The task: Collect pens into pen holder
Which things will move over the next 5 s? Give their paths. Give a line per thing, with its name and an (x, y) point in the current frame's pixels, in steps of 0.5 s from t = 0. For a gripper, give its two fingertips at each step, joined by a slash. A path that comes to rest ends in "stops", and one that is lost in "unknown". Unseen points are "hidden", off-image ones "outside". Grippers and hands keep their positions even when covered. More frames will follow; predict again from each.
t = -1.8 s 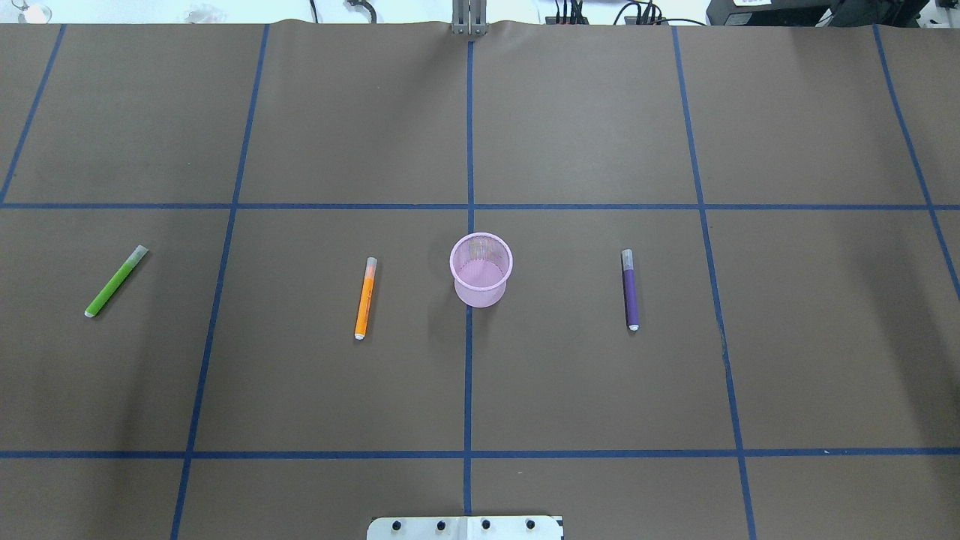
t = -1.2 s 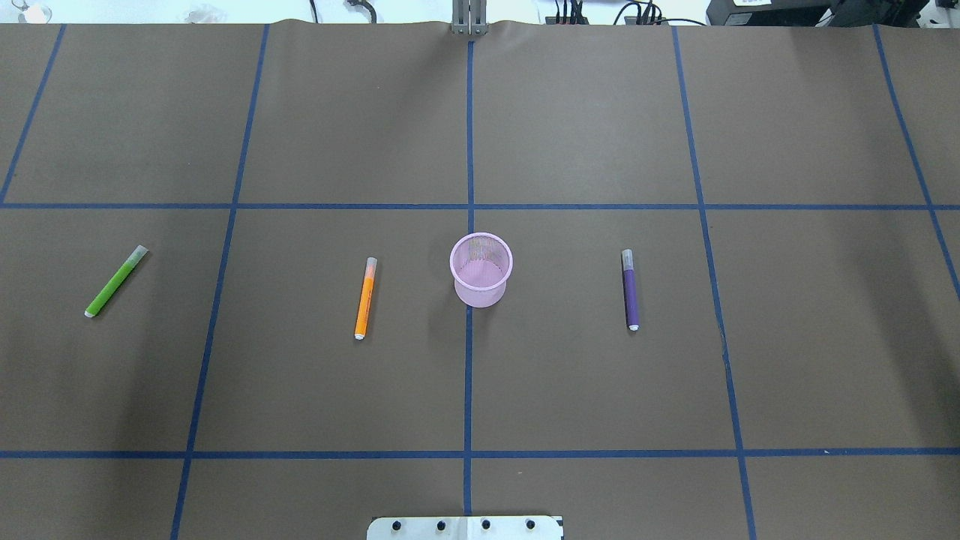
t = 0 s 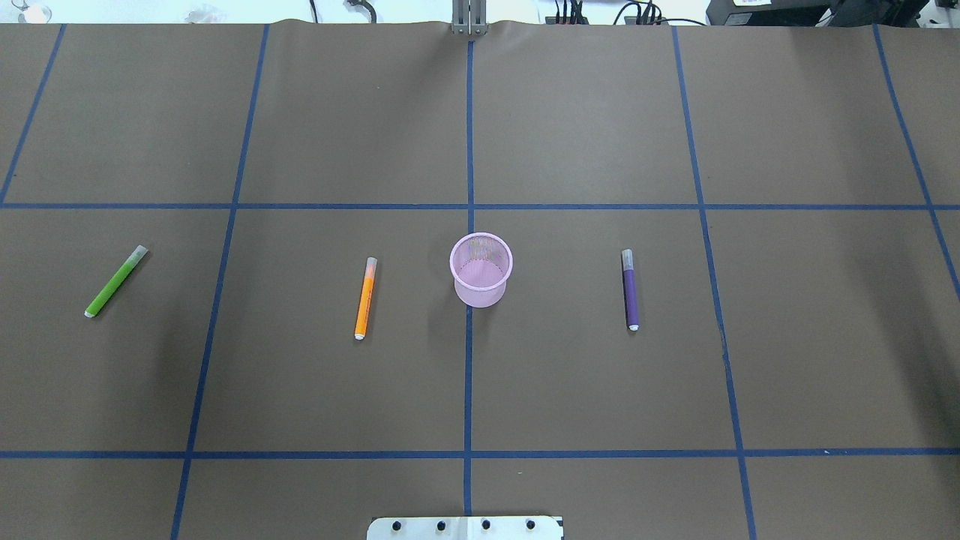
green pen: (115, 282) (115, 282) (115, 282) (115, 282) (115, 282) (115, 282) (115, 282) (115, 282) (116, 282) (148, 263) (227, 235)
robot's left gripper: outside (32, 192)/(77, 216) (86, 226)/(125, 252) (113, 230)/(145, 252) (129, 240)/(142, 249) (128, 242)/(144, 253) (129, 246)/(144, 257) (132, 250)/(146, 260) (136, 254)/(142, 259) (143, 250)/(150, 254) (231, 190)/(238, 193)

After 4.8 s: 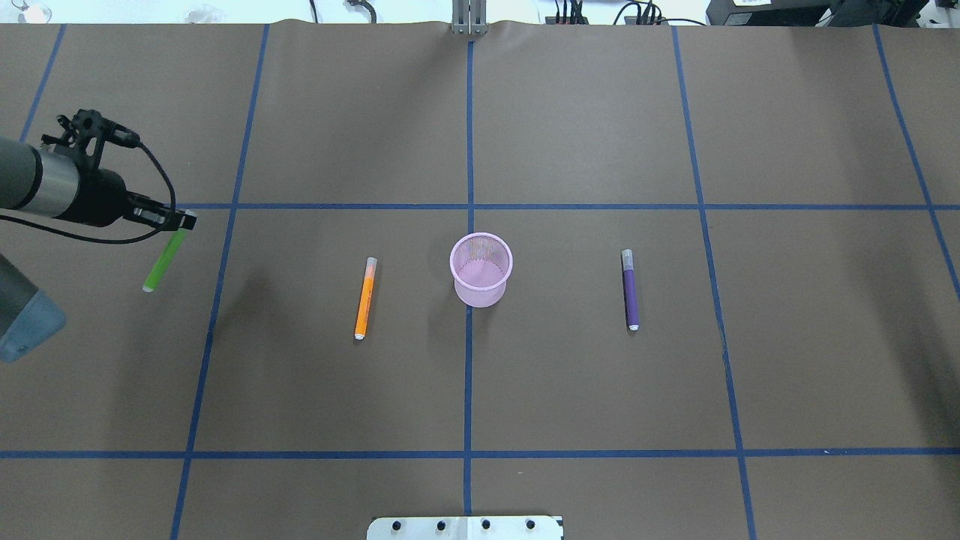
green pen: (168, 252) (327, 207) (482, 210) (513, 201) (509, 207) (498, 223) (499, 246) (487, 260) stops
robot's left gripper: (187, 219)/(194, 222) (330, 154)/(338, 155) (487, 167)/(496, 168) (525, 158)/(533, 162) (515, 162)/(523, 167) (508, 189)/(515, 195) (511, 211)/(520, 218) (463, 165)/(494, 189) (280, 105)/(308, 127) (190, 94)/(212, 115) (186, 95)/(208, 116)

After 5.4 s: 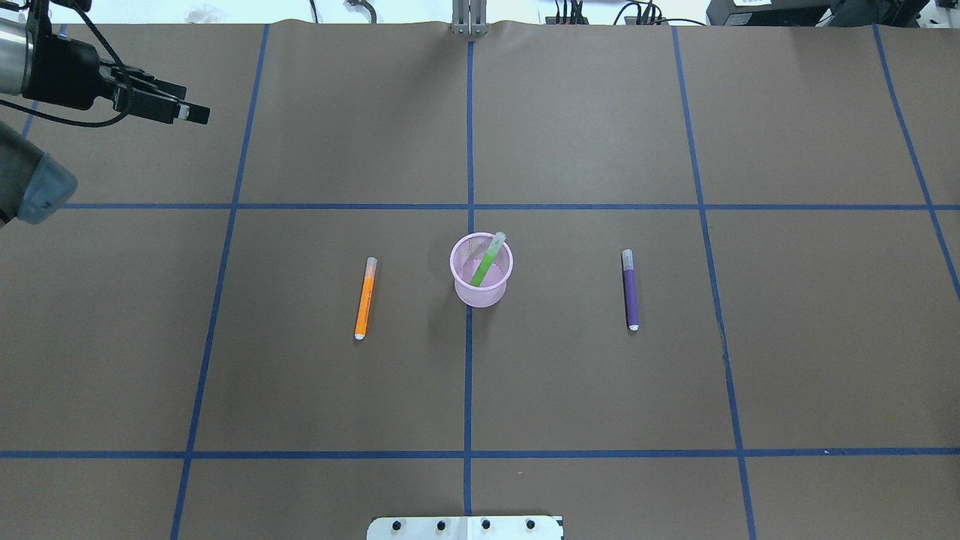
yellow pen: hidden hidden hidden hidden hidden hidden (884, 119) (666, 129) (510, 188) (463, 212) (476, 243)
robot's left gripper: (187, 96)/(209, 117) (188, 96)/(210, 117) (189, 95)/(211, 116) (189, 96)/(211, 117) (184, 102)/(206, 123) (124, 75)/(145, 98) (14, 54)/(31, 84) outside/(11, 98) outside/(9, 110) outside/(6, 117) outside/(6, 117)
robot's right gripper: outside outside outside outside outside outside (883, 100)/(892, 99) (646, 123)/(656, 120) (493, 187)/(504, 182) (453, 205)/(463, 201) (454, 214)/(465, 210)

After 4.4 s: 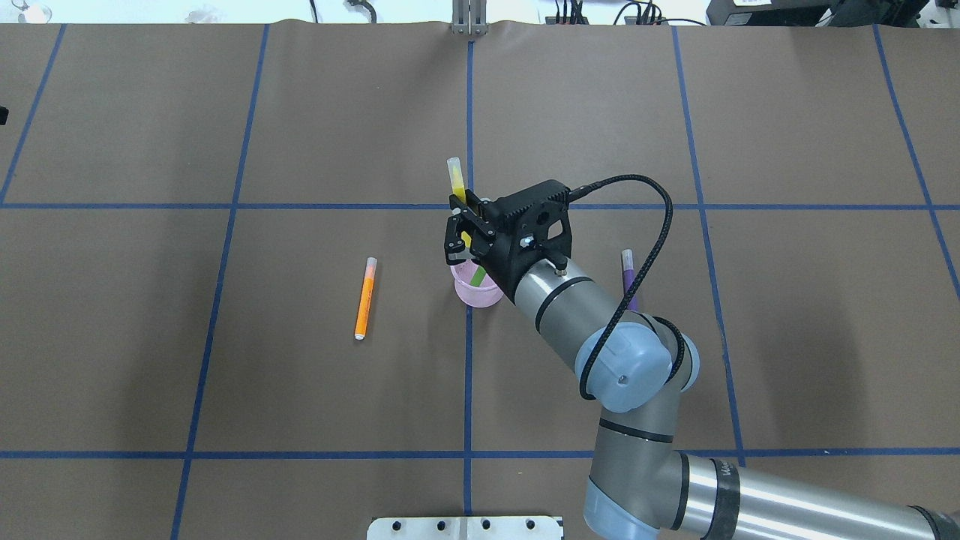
yellow pen: (461, 206) (473, 236) (482, 257) stops
robot's left gripper: outside/(6, 116) outside/(6, 117) outside/(7, 115) outside/(22, 96) (98, 94)/(134, 103) (223, 157)/(275, 164) (322, 220)/(377, 227) (340, 247)/(387, 252) (357, 271)/(390, 274) (356, 273)/(385, 276) (359, 275)/(383, 277)
robot's right gripper: (454, 200)/(464, 196) (455, 215)/(465, 211) (437, 214)/(483, 200) (445, 181)/(503, 174) (533, 149)/(589, 150) (633, 162)/(688, 162) (682, 176)/(737, 169) stops

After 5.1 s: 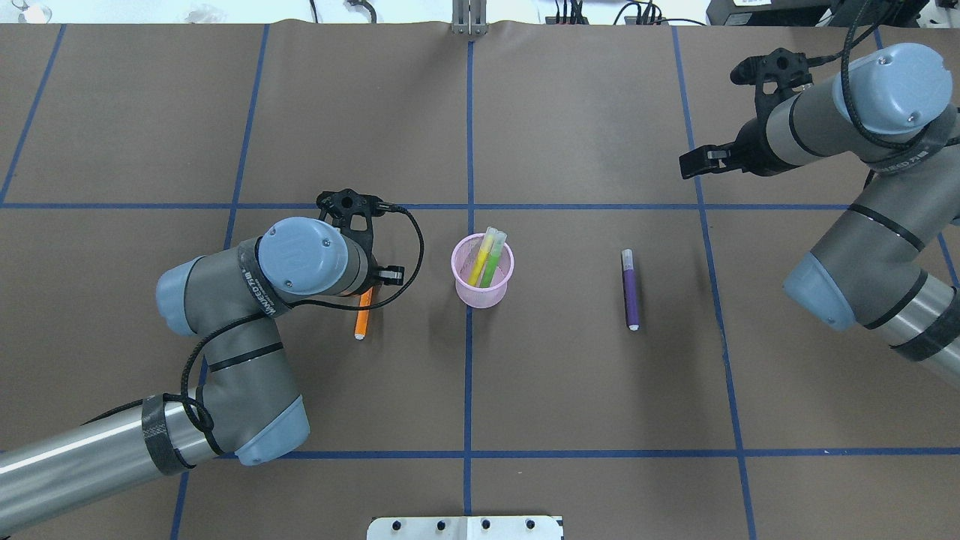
orange pen: (365, 299) (372, 291) (397, 263) (450, 214) (464, 219) (476, 226) (487, 239) (493, 272) stops
robot's left gripper: (360, 275)/(382, 277) (371, 270)/(380, 271) (398, 236)/(408, 237) (452, 186)/(462, 189) (486, 171)/(495, 175) (485, 192)/(493, 197) (491, 204)/(499, 209) (484, 194)/(513, 214) (422, 195)/(465, 224) (329, 179)/(375, 206) (309, 180)/(356, 205)
robot's right gripper: (684, 173)/(739, 167) (684, 173)/(739, 167) (684, 172)/(739, 166) (682, 171)/(736, 164) (680, 169)/(733, 162) (679, 168)/(733, 161) (679, 168)/(733, 161) (678, 167)/(732, 161) (649, 176)/(704, 180) (616, 230)/(671, 235) (614, 260)/(661, 262)

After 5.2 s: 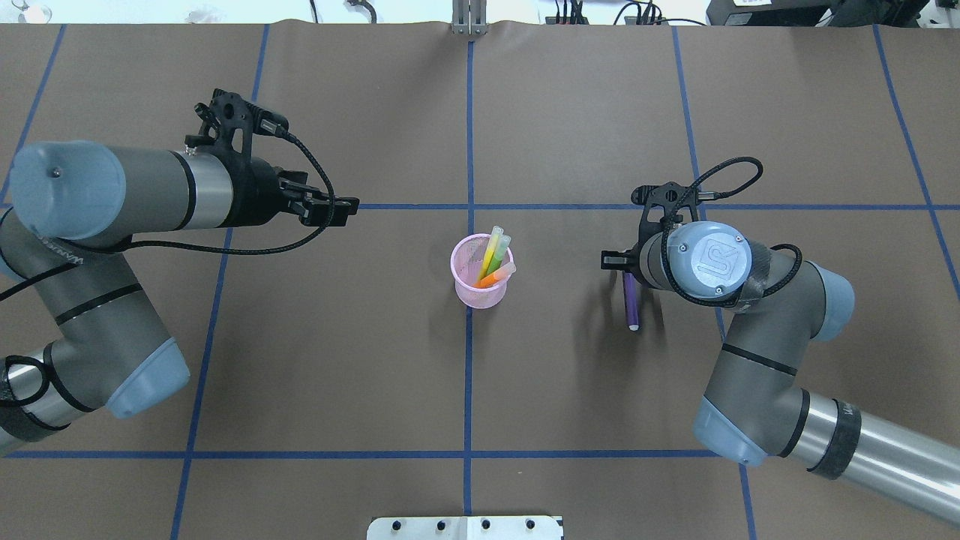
purple pen: (630, 289) (630, 289) (630, 289) (623, 283) (604, 245) (580, 195) (556, 145) (511, 169) (493, 205) (482, 233) (474, 256)
robot's right gripper: (617, 262)/(652, 264) (619, 263)/(642, 264) (618, 267)/(641, 267) (620, 264)/(630, 265) (614, 209)/(624, 209) (612, 126)/(622, 129) (564, 112)/(574, 117) (516, 141)/(526, 146) (502, 176)/(512, 180) (493, 186)/(519, 195) (482, 163)/(542, 184)

